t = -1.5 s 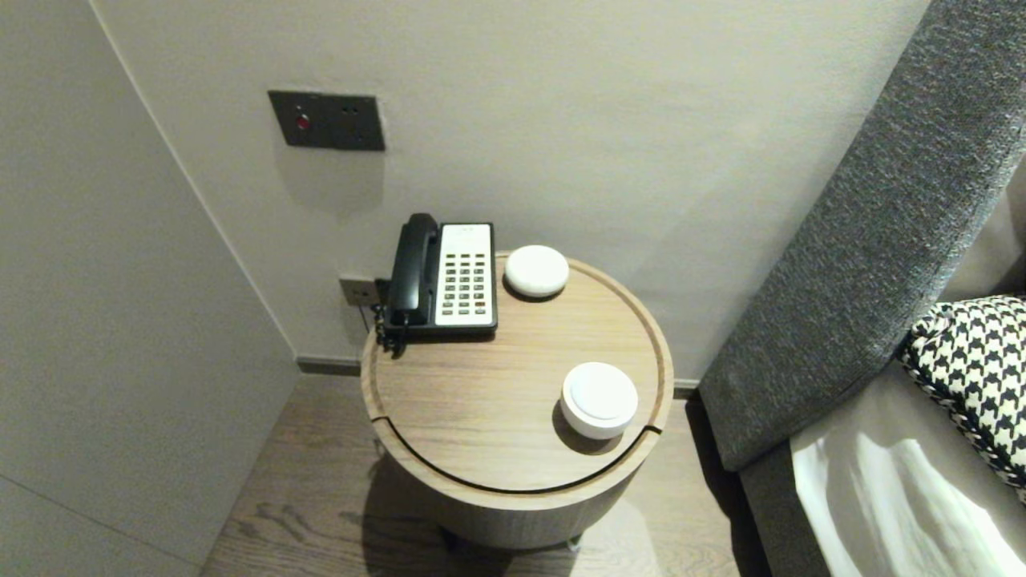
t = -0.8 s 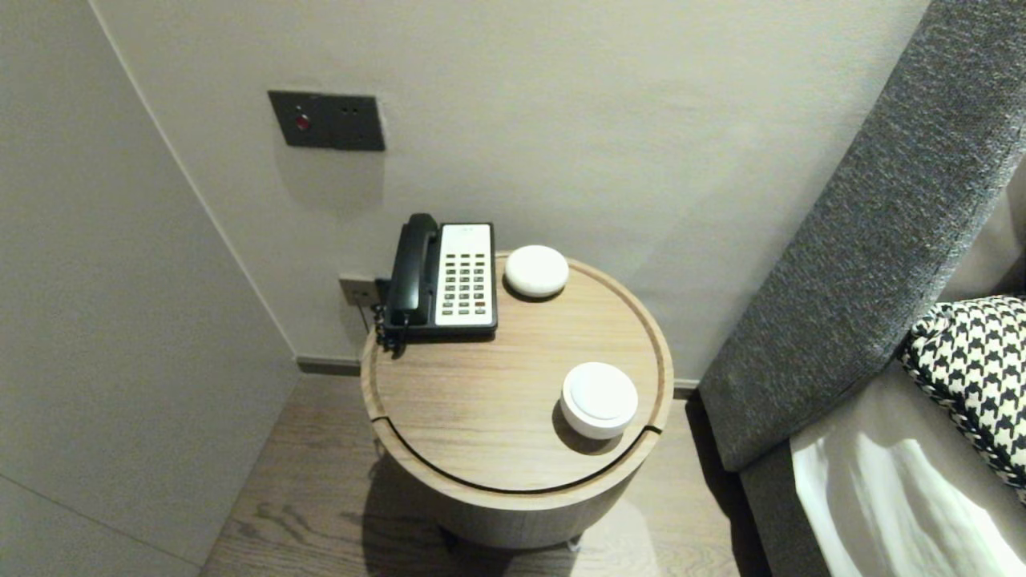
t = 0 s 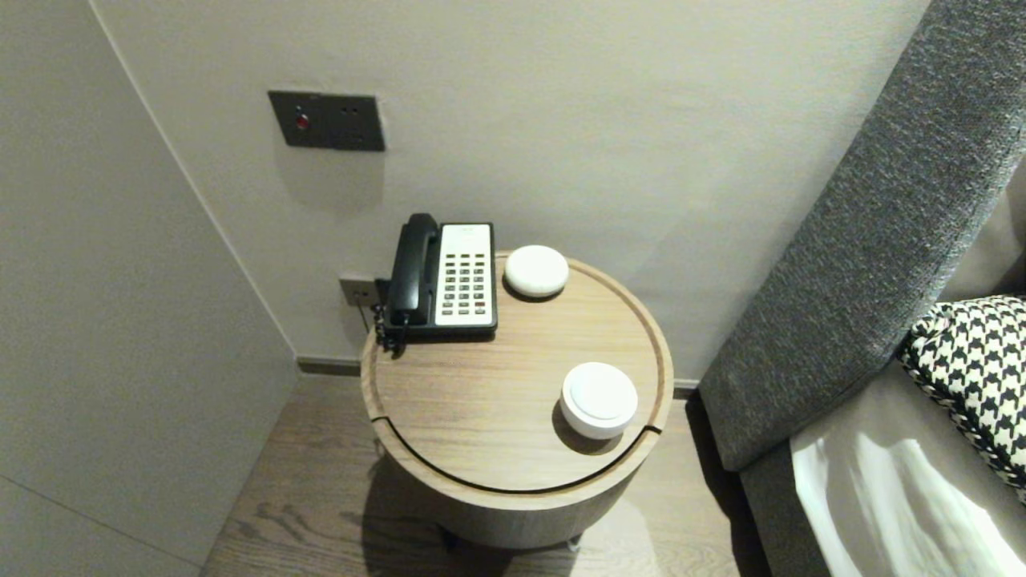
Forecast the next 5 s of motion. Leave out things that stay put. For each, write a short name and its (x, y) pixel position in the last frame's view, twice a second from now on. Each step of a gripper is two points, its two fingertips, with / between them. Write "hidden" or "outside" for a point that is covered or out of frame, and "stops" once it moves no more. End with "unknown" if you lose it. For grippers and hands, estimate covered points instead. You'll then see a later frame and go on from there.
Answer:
curved wooden drawer: (515, 446) (515, 446) (515, 446) (515, 446) (515, 446) (515, 446) (515, 447) (515, 462) (513, 490) (511, 511) (511, 511)
robot's right gripper: outside outside (898, 363)/(902, 364) (760, 401)/(763, 402) (680, 428)/(683, 428) (652, 428)/(654, 428) (641, 430)/(643, 430) (643, 447)/(645, 447) (653, 478)/(655, 478) (665, 518)/(667, 518) (653, 513)/(656, 513)

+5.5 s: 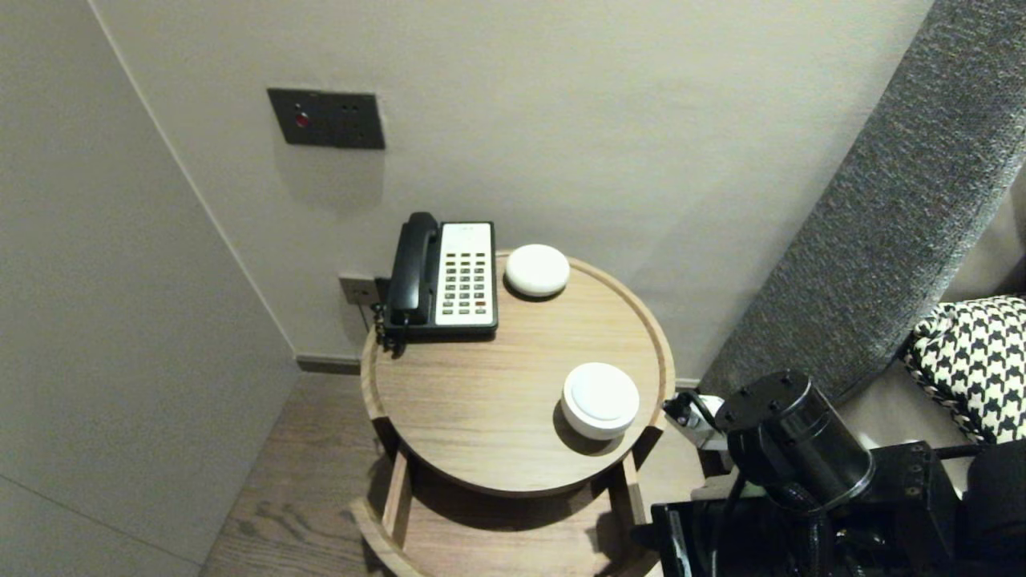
curved wooden drawer: (511, 511) (511, 527) (511, 546) (511, 561) stops
robot's right gripper: (634, 531)/(636, 530) (626, 569)/(629, 568) outside outside outside outside (645, 536)/(647, 534) (669, 331)/(672, 331) (656, 339)/(663, 338) (614, 358)/(667, 346) (592, 377)/(663, 360)

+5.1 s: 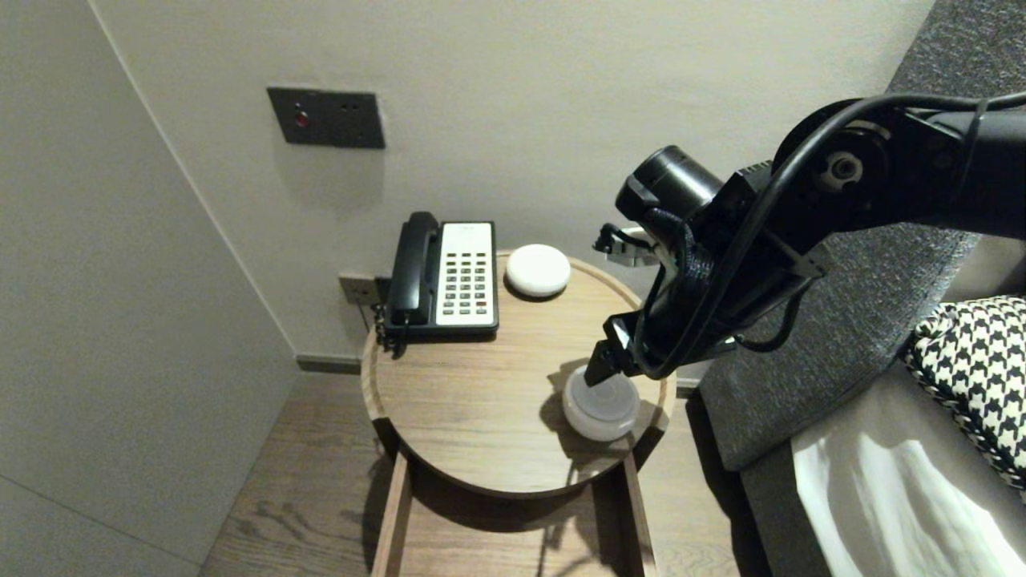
white round container: (600, 401) (600, 401) (600, 401) (600, 401) (600, 401) (600, 401) (600, 401) (600, 401) (600, 401) (590, 417) (562, 471)
robot's right gripper: (590, 380)/(662, 362) (581, 395)/(658, 374) (567, 410)/(647, 384) (567, 416)/(646, 389) (564, 421)/(642, 393) (557, 419)/(634, 391) (557, 418)/(632, 390) (556, 420)/(631, 391) (562, 420)/(622, 397) (559, 419)/(620, 394) (514, 513)/(581, 460)

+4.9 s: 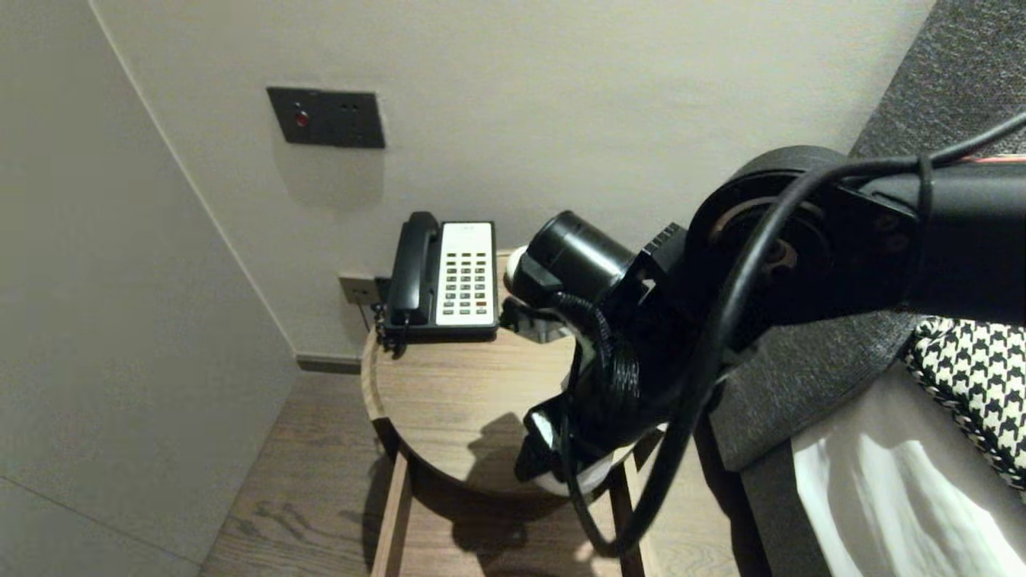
white round container: (569, 454) (541, 520) (516, 575) hidden hidden hidden hidden hidden hidden hidden hidden
robot's right gripper: (526, 470)/(592, 429) outside/(566, 529) outside/(545, 565) outside/(521, 563) outside/(506, 555) outside/(499, 553) outside/(494, 556) outside/(495, 559) outside/(498, 558) outside/(502, 554) outside/(509, 537)

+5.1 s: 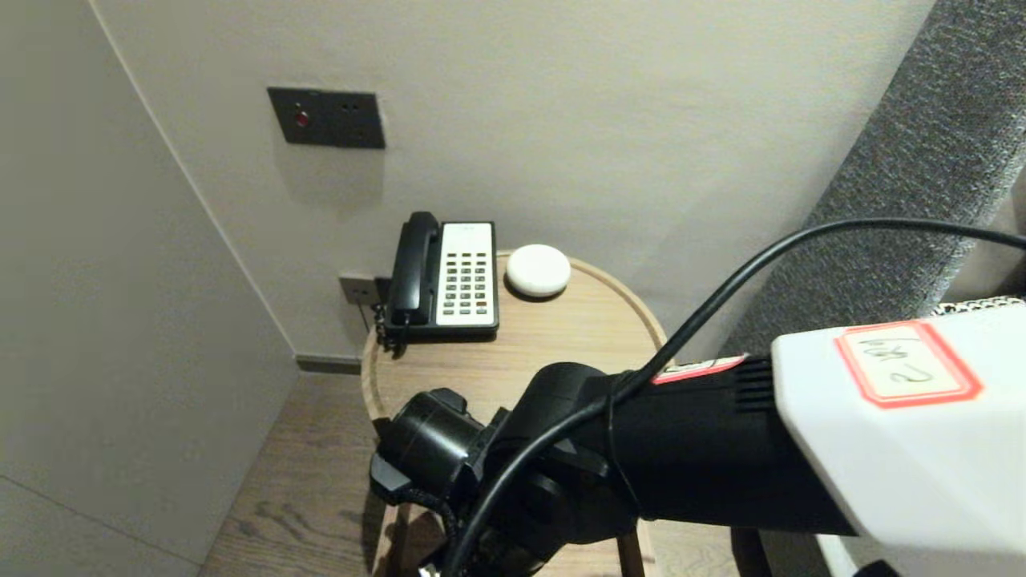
white round container: hidden hidden (467, 575) (467, 575) (467, 575) (467, 575) (467, 557) (470, 532) (471, 498) hidden hidden
curved wooden drawer: (511, 563) (511, 563) (511, 563) (511, 563) (511, 563) (511, 563) (510, 543) (510, 518) (511, 490) (514, 454) (514, 444)
robot's right gripper: outside/(513, 536) outside/(575, 517) (652, 543)/(667, 533) outside outside outside outside outside (616, 562)/(618, 560) (605, 506)/(607, 504) (604, 484)/(606, 483)

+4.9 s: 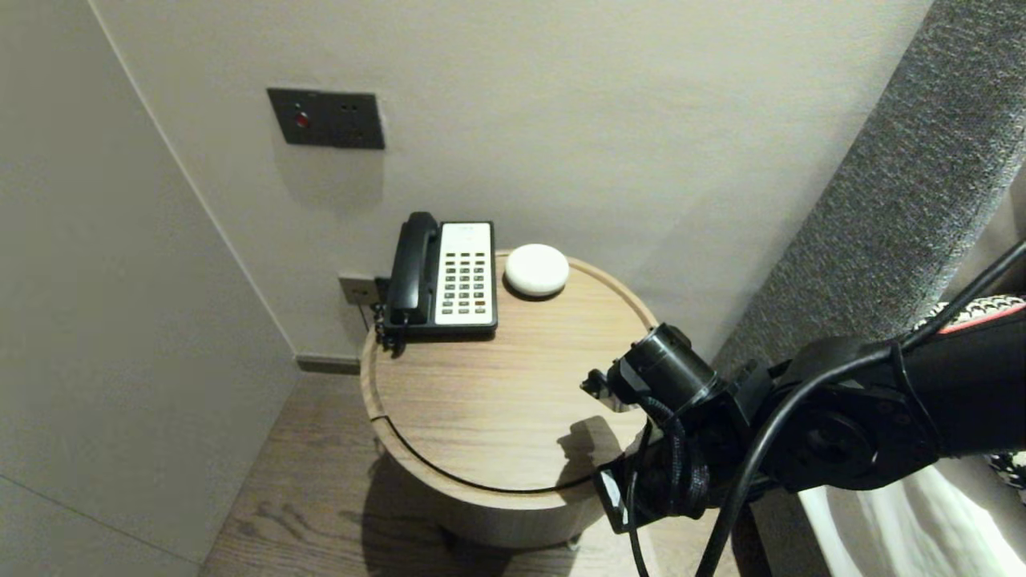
robot's right gripper: (605, 486)/(607, 485) (601, 478)/(603, 477) (620, 511)/(623, 510) (681, 550)/(683, 549) (769, 520)/(772, 520) (817, 452)/(820, 452) (889, 417)/(893, 417) outside outside outside outside

